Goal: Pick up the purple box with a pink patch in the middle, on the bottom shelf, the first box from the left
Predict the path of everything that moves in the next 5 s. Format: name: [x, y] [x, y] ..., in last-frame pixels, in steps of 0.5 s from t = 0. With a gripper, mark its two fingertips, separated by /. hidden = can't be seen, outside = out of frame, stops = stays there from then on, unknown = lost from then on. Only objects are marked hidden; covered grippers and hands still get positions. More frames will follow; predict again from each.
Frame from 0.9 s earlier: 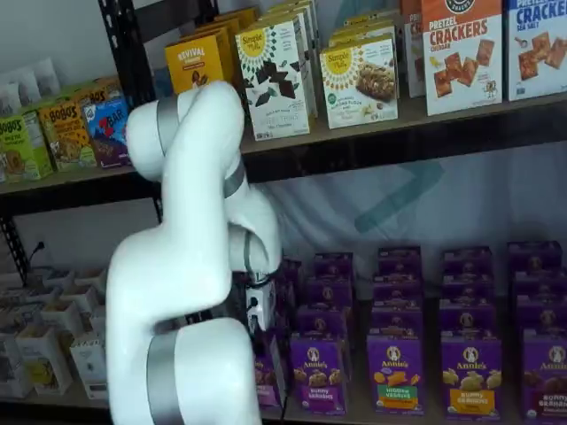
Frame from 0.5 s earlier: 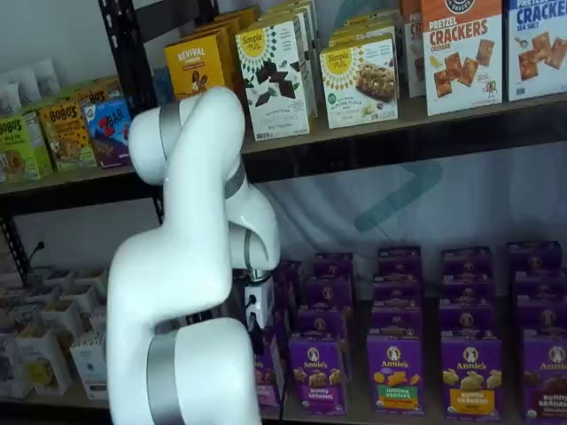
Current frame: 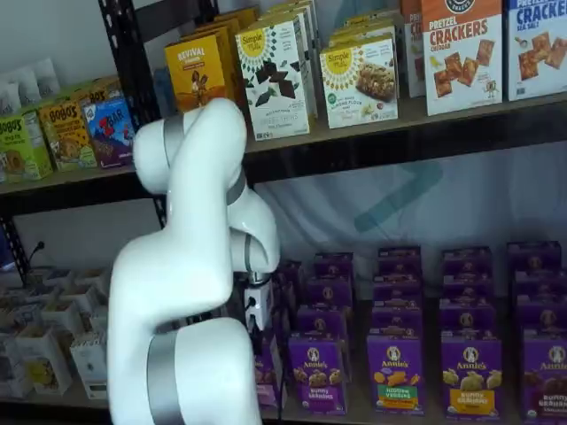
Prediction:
gripper: [258, 351]/[267, 326] [260, 354]/[269, 329] [259, 361]/[268, 336] [256, 364]/[265, 339] [256, 365]/[265, 340] [258, 365]/[265, 343] [259, 364]/[265, 347] [260, 363]/[264, 349] [260, 362]/[264, 350] [262, 361]/[265, 352] [262, 365]/[265, 356]

